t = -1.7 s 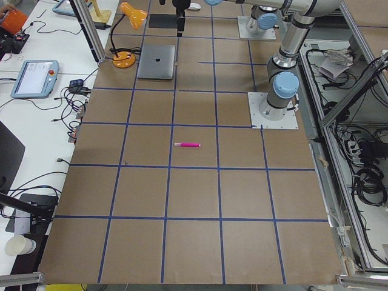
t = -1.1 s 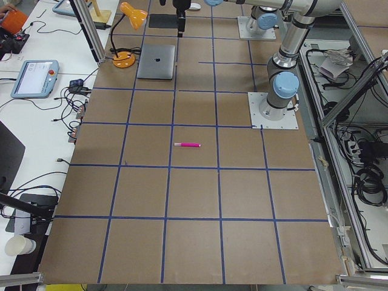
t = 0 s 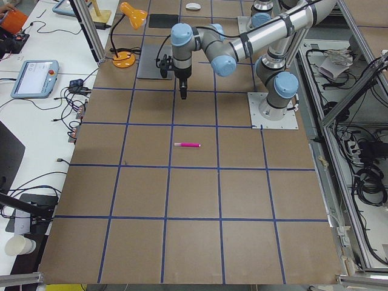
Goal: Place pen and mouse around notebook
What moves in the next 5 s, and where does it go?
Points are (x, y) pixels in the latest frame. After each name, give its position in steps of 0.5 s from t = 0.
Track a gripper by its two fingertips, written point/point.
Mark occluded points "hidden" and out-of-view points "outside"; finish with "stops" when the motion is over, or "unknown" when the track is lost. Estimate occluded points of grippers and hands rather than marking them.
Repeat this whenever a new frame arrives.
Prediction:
pink pen: (187, 145) (187, 145) (187, 145) (187, 145) (187, 144) (187, 143) (187, 125) (187, 104) (187, 83) (194, 70) (197, 64)
white computer mouse: (193, 7) (193, 7) (193, 7) (193, 7) (193, 7) (193, 7) (184, 9) (174, 12) (164, 15) (165, 18) (165, 19)
robot's left gripper: (184, 98)/(184, 84) (190, 133)/(192, 119) (192, 146)/(194, 132) (190, 149)/(192, 136) (190, 148)/(191, 139) (190, 145)/(190, 143) (186, 131)/(186, 129) (184, 102)/(183, 99) (190, 83)/(188, 82) (198, 69)/(195, 68) (196, 59)/(194, 59)
robot's right gripper: outside outside (192, 4)/outside (193, 8)/(193, 1) (195, 11)/(196, 5) (195, 11)/(195, 6) (191, 9)/(192, 4) (174, 12)/(175, 8) (166, 20)/(167, 15) (167, 23)/(168, 17) (165, 16)/(166, 9)

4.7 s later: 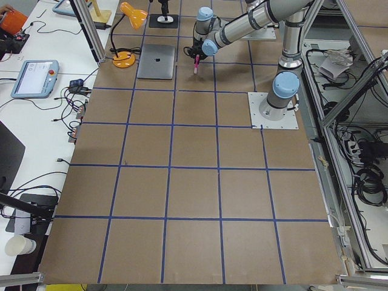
robot's left gripper: (198, 64)/(195, 64) (197, 59)/(194, 58) (197, 60)/(195, 60) (199, 60)/(197, 60) (200, 62)/(197, 62) (203, 60)/(191, 58) (203, 58)/(191, 52) (201, 49)/(192, 41) (193, 40)/(189, 28) (187, 39)/(187, 27) (187, 39)/(187, 27)
robot's right gripper: (167, 21)/(168, 14) (165, 13)/(166, 5) (173, 3)/outside outside outside outside stops

